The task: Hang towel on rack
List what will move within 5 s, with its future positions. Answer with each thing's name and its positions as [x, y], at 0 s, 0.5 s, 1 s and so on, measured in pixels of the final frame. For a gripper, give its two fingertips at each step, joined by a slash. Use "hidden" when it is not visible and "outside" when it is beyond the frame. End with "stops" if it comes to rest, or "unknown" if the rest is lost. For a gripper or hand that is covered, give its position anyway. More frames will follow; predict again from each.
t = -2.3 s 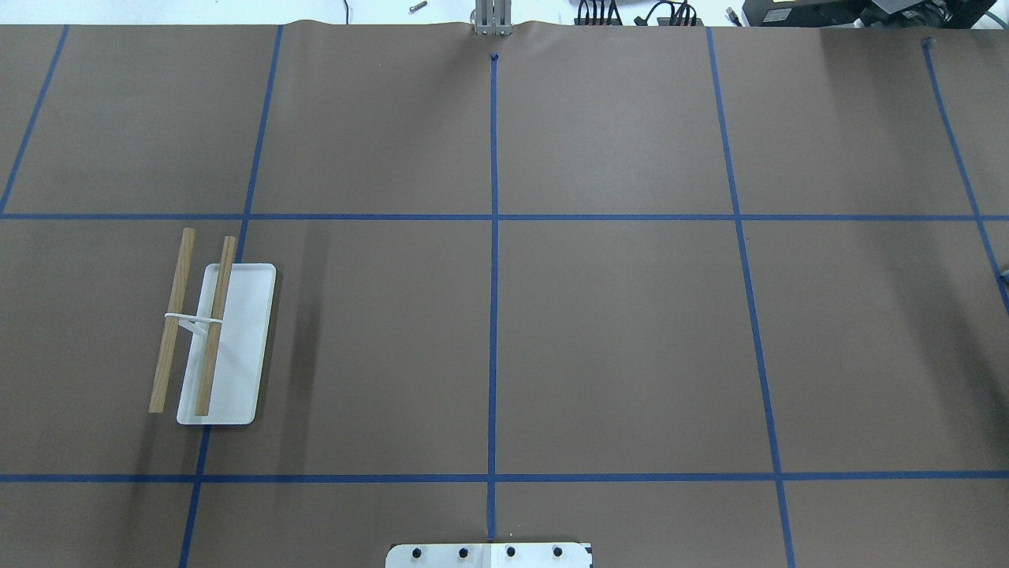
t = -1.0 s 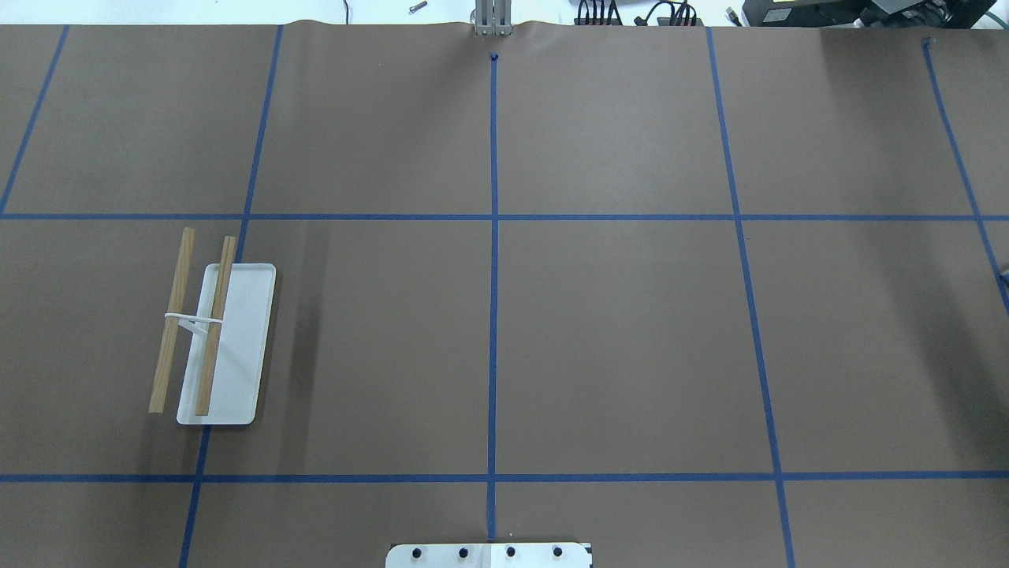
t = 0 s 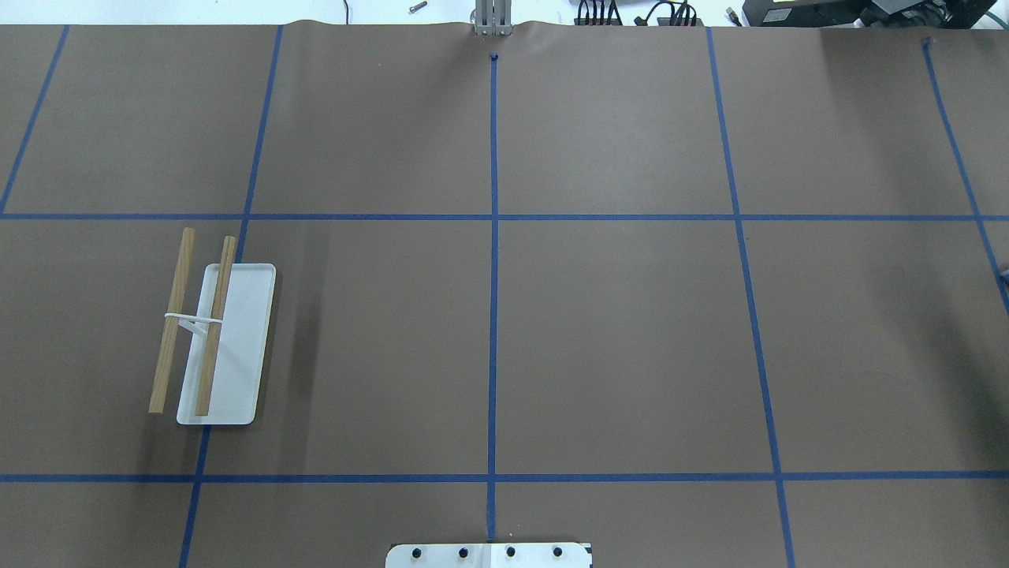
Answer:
blue towel: [1006, 278] [1006, 278] [1006, 278] [1006, 278] [1007, 274] [1007, 272] [1000, 251] [979, 223] [913, 187] [774, 196] [636, 204]
robot's left gripper: outside outside outside outside outside outside outside outside outside outside/[25, 82] [123, 125]/[168, 89]
robot's right gripper: outside outside outside outside outside outside outside [1005, 203]/[1006, 202] [949, 140]/[950, 140] [804, 117]/[805, 116] [651, 161]/[652, 160]

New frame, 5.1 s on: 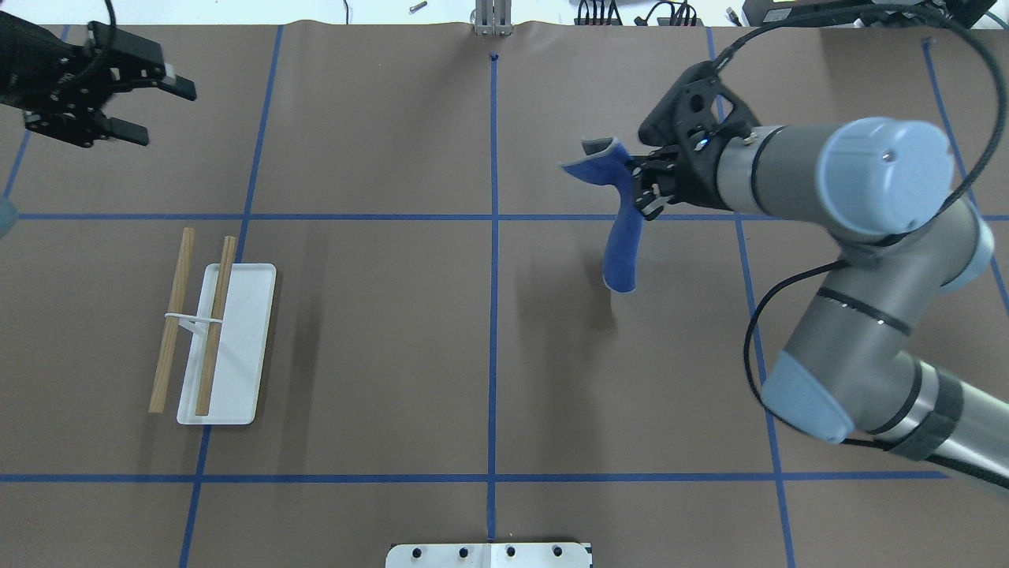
blue towel: [616, 205] [565, 225] [514, 246] [462, 266] [458, 267] [459, 265] [460, 266] [458, 266] [444, 263] [382, 263] [321, 263]
robot's left gripper: [142, 132]/[187, 93] [254, 178]/[298, 130] [344, 212]/[385, 158] [375, 222]/[413, 164] [397, 242]/[435, 185] [406, 243]/[441, 188] [429, 218]/[434, 209] [431, 213]/[432, 212] [417, 203]/[418, 201] [361, 199]/[362, 198] [288, 213]/[289, 212]
robot's right gripper: [633, 165]/[634, 164] [520, 208]/[521, 207] [489, 224]/[489, 223] [461, 229]/[462, 228] [457, 227]/[458, 226] [460, 223]/[461, 222] [464, 224]/[465, 223] [458, 227]/[464, 222] [462, 233]/[515, 193] [564, 173]/[622, 138] [659, 125]/[717, 108]

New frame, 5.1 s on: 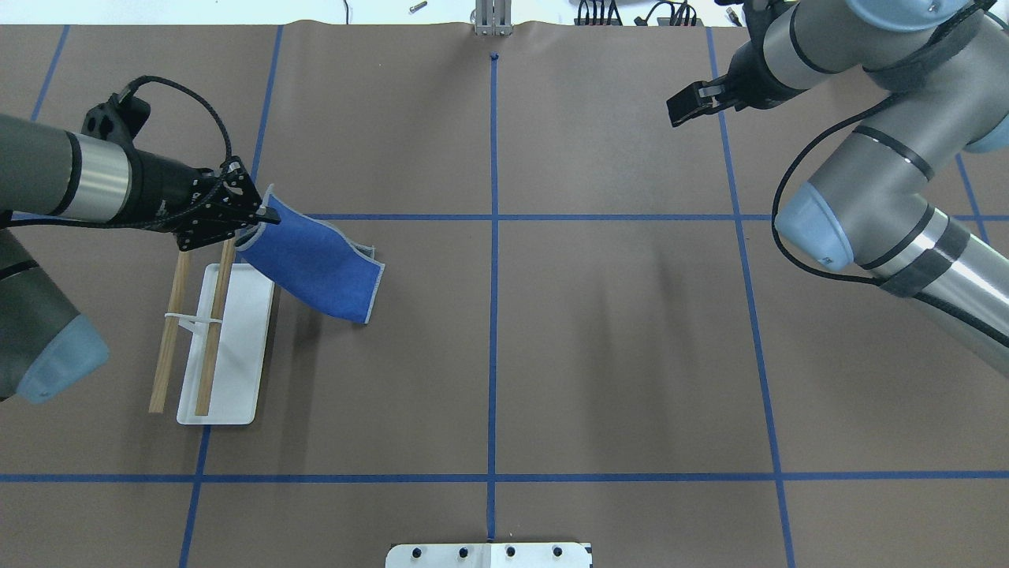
blue towel: [312, 263] [258, 272] [212, 264] [194, 262] [206, 264] [218, 266] stops
robot's left gripper: [276, 217]/[277, 216] [198, 233]/[200, 232] [135, 234]/[136, 233] [115, 237]/[116, 236] [94, 248]/[115, 236] [20, 239]/[71, 228] outside outside outside outside outside
robot's right gripper: [671, 121]/[729, 106] [771, 111]/[828, 94] [863, 119]/[916, 94] [912, 137]/[964, 112] [969, 154]/outside outside outside outside outside outside outside

